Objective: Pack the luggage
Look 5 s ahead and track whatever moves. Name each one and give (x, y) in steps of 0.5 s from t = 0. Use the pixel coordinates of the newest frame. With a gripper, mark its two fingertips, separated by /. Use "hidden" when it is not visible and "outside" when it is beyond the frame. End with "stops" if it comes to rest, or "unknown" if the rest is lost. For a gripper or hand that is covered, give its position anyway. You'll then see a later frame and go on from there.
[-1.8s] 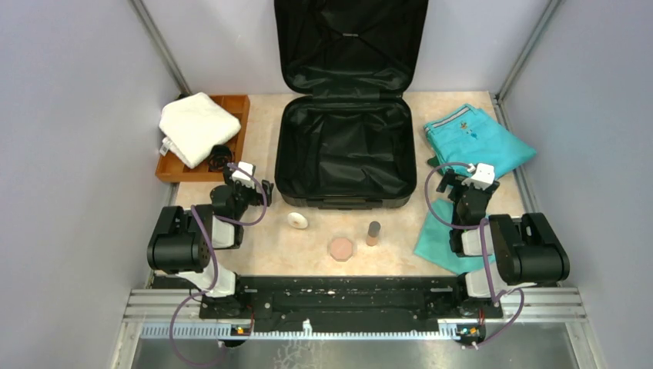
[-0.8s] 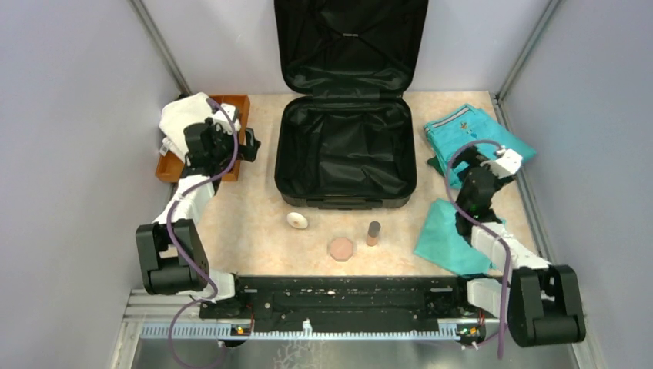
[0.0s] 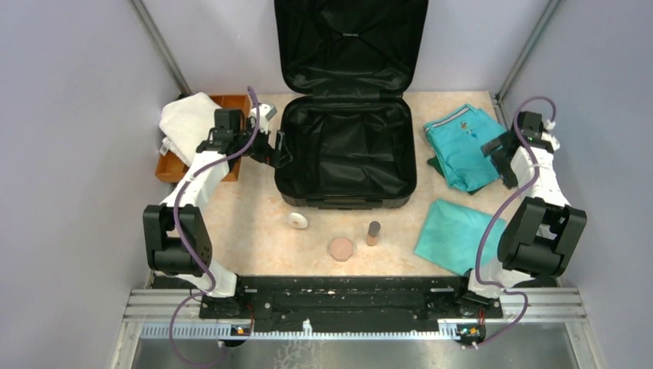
turquoise garment with striped trim: (476, 146) (476, 146) (476, 144) (468, 122) (455, 100) (412, 99) (348, 106) (324, 106) (317, 116) (332, 160) (338, 173)
robot's left gripper: (271, 148)/(291, 157) (270, 149)/(290, 158) (267, 151)/(288, 160) (264, 150)/(285, 159) (263, 148)/(284, 157) (256, 144)/(279, 150) (253, 145)/(277, 148) (249, 143)/(273, 144) (240, 136)/(261, 130) (240, 130)/(262, 128) (294, 126)/(314, 132)
robot's right gripper: (486, 157)/(503, 182) (467, 177)/(479, 198) (465, 175)/(466, 178) (477, 126)/(477, 126) (445, 68)/(446, 68) (377, 50)/(378, 50) (315, 72)/(316, 72) (314, 78)/(314, 78) (305, 79)/(306, 79) (357, 188)/(368, 188) (381, 147)/(408, 155)

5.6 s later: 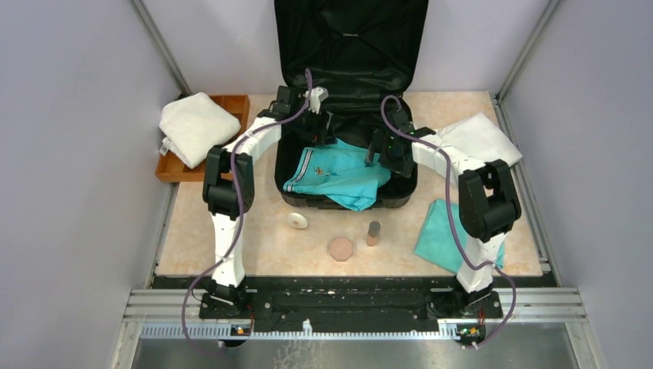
turquoise garment with striped trim: (338, 173) (338, 173) (338, 172) (337, 156) stops
plain light teal cloth: (459, 237) (459, 237) (459, 237) (459, 237) (459, 237) (459, 237) (459, 237) (459, 237) (457, 235) (447, 223) (413, 165)
robot's left gripper: (318, 133)/(335, 141) (329, 137)/(338, 141) (335, 139)/(335, 139) (321, 115)/(321, 115) (303, 117)/(325, 125) (303, 103)/(325, 114) (301, 133)/(321, 144) (296, 134)/(316, 145) (295, 133)/(316, 145) (291, 129)/(313, 141) (289, 131)/(311, 143)
robot's right gripper: (367, 165)/(393, 175) (369, 165)/(385, 173) (374, 162)/(379, 164) (372, 138)/(376, 139) (375, 137)/(390, 142) (381, 130)/(400, 136) (436, 188)/(462, 202) (433, 197)/(454, 210) (438, 204)/(445, 208) (436, 191)/(437, 192) (397, 133)/(398, 133)

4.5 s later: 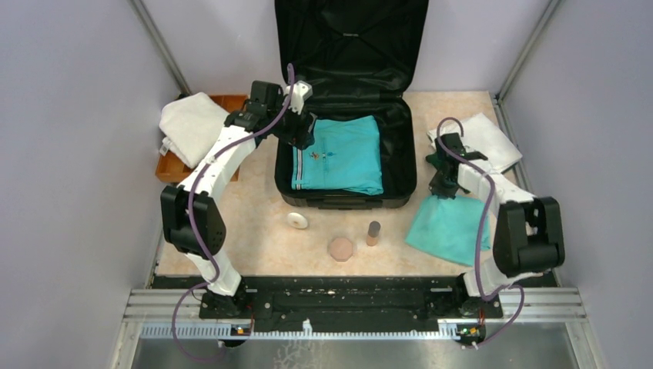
plain light teal cloth: (450, 228) (415, 166) (382, 167) (359, 163) (341, 158) (344, 152) stops
robot's left gripper: (291, 129)/(313, 141) (289, 130)/(311, 143) (286, 133)/(309, 145) (281, 137)/(303, 149) (284, 149)/(305, 160) (298, 161)/(314, 168) (315, 162)/(319, 163) (314, 154)/(314, 154) (302, 141)/(323, 150) (287, 134)/(309, 144) (288, 140)/(310, 150)
robot's right gripper: (437, 195)/(438, 196) (401, 134)/(402, 135) (358, 142)/(359, 142) (321, 135)/(322, 135) (308, 131)/(325, 140) (363, 120)/(386, 130) (368, 152)/(380, 157) (363, 161)/(378, 167) (440, 123)/(463, 136) (434, 137)/(456, 143) (435, 138)/(448, 142)

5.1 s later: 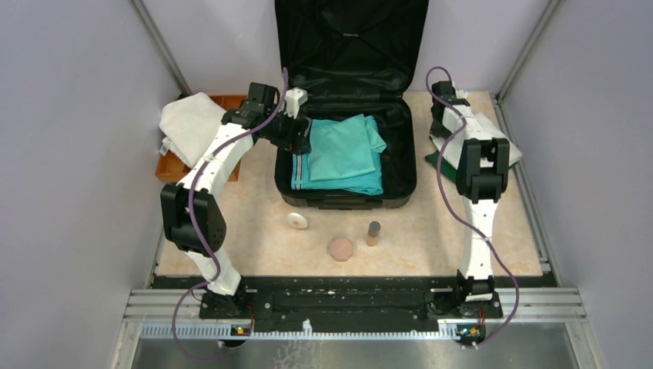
thin white folded cloth: (475, 147) (472, 146) (461, 144) (432, 134) (376, 129) (353, 137) (342, 149) (338, 154) (338, 154) (339, 152) (338, 147)
dark green garment: (467, 158) (464, 158) (452, 156) stops
robot's left gripper: (288, 140)/(310, 150) (288, 142)/(309, 152) (286, 141)/(307, 151) (284, 141)/(306, 151) (284, 141)/(306, 151) (282, 141)/(305, 150) (269, 141)/(291, 147) (290, 145)/(310, 152) (291, 154)/(307, 162) (301, 172)/(309, 176) (304, 171)/(316, 179)
robot's right gripper: (439, 138)/(445, 140) (443, 136)/(443, 136) (444, 120)/(444, 120) (430, 108)/(430, 108) (369, 93)/(370, 93) (324, 145)/(324, 145) (300, 157)/(318, 152) (369, 117)/(389, 121) (370, 135)/(380, 137) (370, 126)/(371, 126) (355, 119)/(367, 122)

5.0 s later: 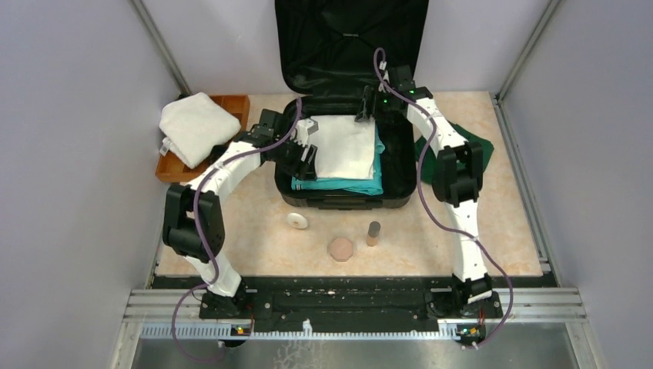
dark green garment: (452, 156) (452, 156) (452, 156) (452, 157) (451, 160) (456, 169) (409, 146) (362, 153) (347, 152) (341, 151) (341, 150)
robot's left gripper: (302, 170)/(316, 178) (294, 138)/(314, 151) (295, 145)/(314, 158) (296, 148)/(315, 161) (296, 148)/(315, 161) (296, 148)/(315, 161) (295, 145)/(315, 157) (290, 142)/(311, 154) (286, 144)/(308, 156) (285, 147)/(306, 160) (299, 140)/(318, 153)
robot's right gripper: (355, 120)/(370, 123) (421, 101)/(447, 114) (426, 139)/(449, 151) (424, 131)/(445, 141) (440, 139)/(441, 139) (448, 145)/(449, 146) (400, 123)/(401, 124) (343, 131)/(343, 131) (324, 131)/(325, 132) (306, 126)/(322, 136) (346, 107)/(358, 116)

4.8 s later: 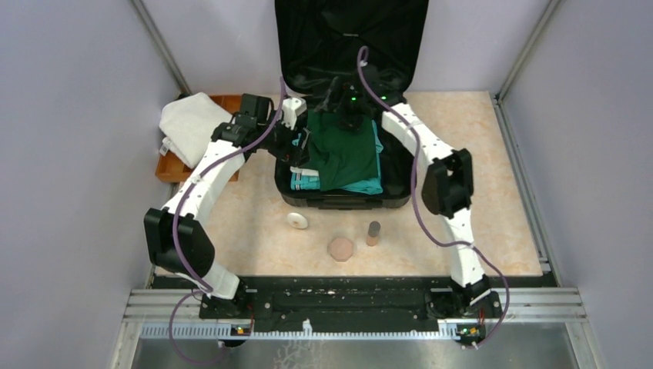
small white cosmetic container: (297, 220) (297, 220) (297, 220) (297, 220) (297, 220) (297, 220) (299, 216) (373, 156) (388, 144) stops
robot's left gripper: (290, 147)/(310, 159) (315, 138)/(335, 150) (288, 132)/(311, 145) (287, 124)/(311, 136) (249, 129)/(274, 135) (237, 147)/(261, 152) (234, 150)/(259, 153) (234, 149)/(259, 153) (239, 149)/(263, 154) stops
robot's right gripper: (315, 112)/(335, 125) (347, 148)/(351, 151) (330, 159)/(333, 161) (324, 155)/(341, 160) (287, 218)/(305, 198) (293, 232)/(305, 210) (295, 217)/(297, 214) (369, 133)/(373, 132) (387, 140)/(391, 139) (380, 127)/(402, 126) (375, 176)/(407, 170)

